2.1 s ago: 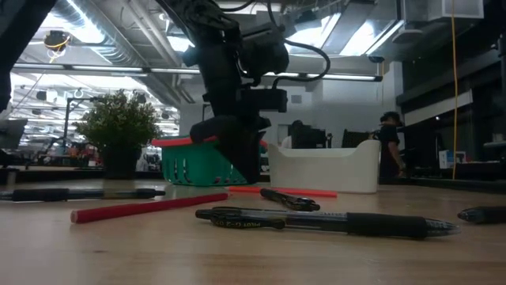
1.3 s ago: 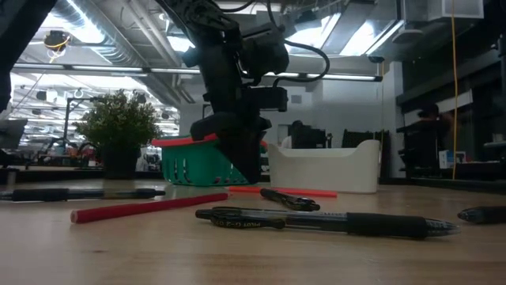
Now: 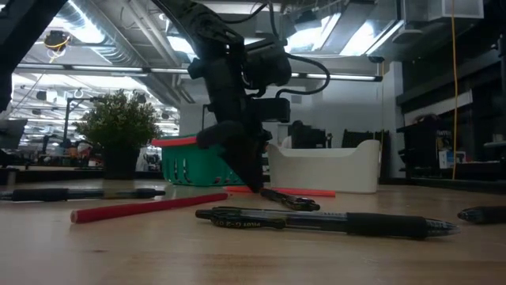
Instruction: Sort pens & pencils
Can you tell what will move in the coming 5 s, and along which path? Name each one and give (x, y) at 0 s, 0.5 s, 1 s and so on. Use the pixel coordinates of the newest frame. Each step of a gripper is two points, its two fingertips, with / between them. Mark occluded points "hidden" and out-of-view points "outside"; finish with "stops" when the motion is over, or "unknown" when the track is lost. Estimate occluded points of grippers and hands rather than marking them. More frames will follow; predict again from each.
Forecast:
robot's left gripper: (257, 198)/(255, 199) (254, 198)/(254, 198) (252, 180)/(252, 180) (251, 178)/(251, 178) (258, 173)/(256, 175) (262, 172)/(259, 174) (260, 178)/(257, 180) (261, 178)/(258, 180) (265, 185)/(262, 187) (265, 188)/(262, 190) (273, 180)/(270, 182)

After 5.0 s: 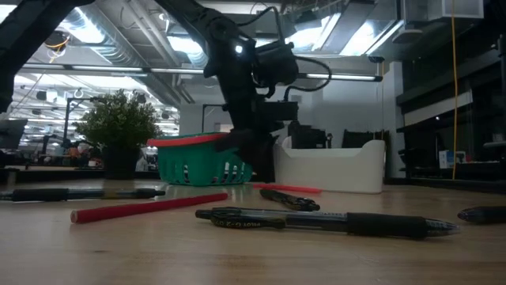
robot's left gripper: (273, 180)/(270, 182) (282, 176)/(279, 179) (292, 174)/(289, 177) (292, 176)/(289, 178) (292, 186)/(289, 188) (293, 184)/(290, 187) (276, 186)/(273, 188) stops

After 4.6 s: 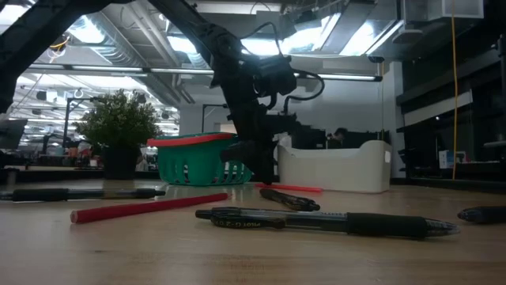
orange-red pencil: (289, 188) (289, 188) (289, 187) (288, 187) (288, 190) (293, 193) (294, 195) (294, 195) (294, 195) (285, 188) (281, 159)
robot's left gripper: (273, 182)/(270, 184) (274, 183)/(271, 185) (273, 188)/(270, 191) (270, 193)/(267, 195) (267, 200)/(262, 202) (265, 206)/(259, 208) (262, 207)/(261, 207) (262, 206)/(261, 207) (263, 205)/(263, 205) (263, 188)/(262, 189) (262, 168)/(262, 168)

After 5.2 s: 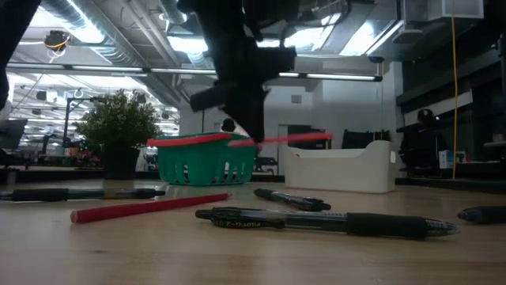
orange-red pencil: (280, 140) (237, 108) (217, 111) (205, 118) hidden hidden hidden hidden hidden hidden hidden
robot's left gripper: (261, 140)/(261, 141) (227, 99)/(227, 100) (208, 114)/(208, 114) (196, 120)/(196, 120) (196, 141)/(196, 141) (199, 149)/(199, 150) (198, 158)/(199, 158) (198, 147)/(200, 148) (182, 97)/(184, 98) (124, 105)/(120, 104) (151, 122)/(158, 115)

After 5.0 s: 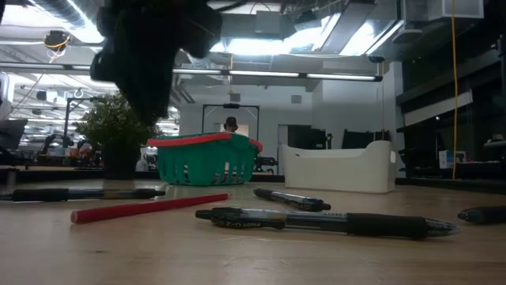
dark red pencil: (150, 207) (150, 207) (150, 207) (149, 207) (148, 206) (147, 205) (150, 196) (169, 163) (187, 123) (195, 104) (201, 117)
robot's left gripper: (151, 122)/(158, 115) (168, 180)/(179, 177) (177, 191)/(189, 189) (166, 215)/(178, 214) (160, 217)/(170, 217) (161, 217)/(163, 217) (166, 198)/(168, 198) (189, 164)/(191, 164) (194, 126)/(196, 126) (200, 106)/(202, 107) (205, 119)/(207, 120)

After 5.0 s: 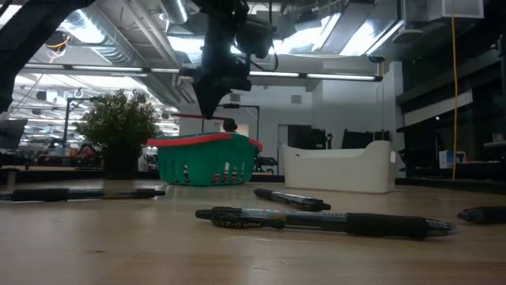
robot's left gripper: (205, 119)/(207, 120) (202, 140)/(204, 141) (204, 145)/(207, 145) (197, 132)/(199, 133) (193, 78)/(194, 78) (127, 35)/(128, 34) (97, 76)/(97, 77) (66, 112)/(67, 113) (89, 115)/(91, 116) (96, 113)/(97, 114) (96, 113)/(98, 114)
robot's right gripper: outside outside outside outside outside (306, 9)/(310, 10) (266, 47)/(268, 51) (271, 117)/(274, 120) (279, 136)/(287, 141) (297, 200)/(308, 202) (289, 197)/(300, 201)

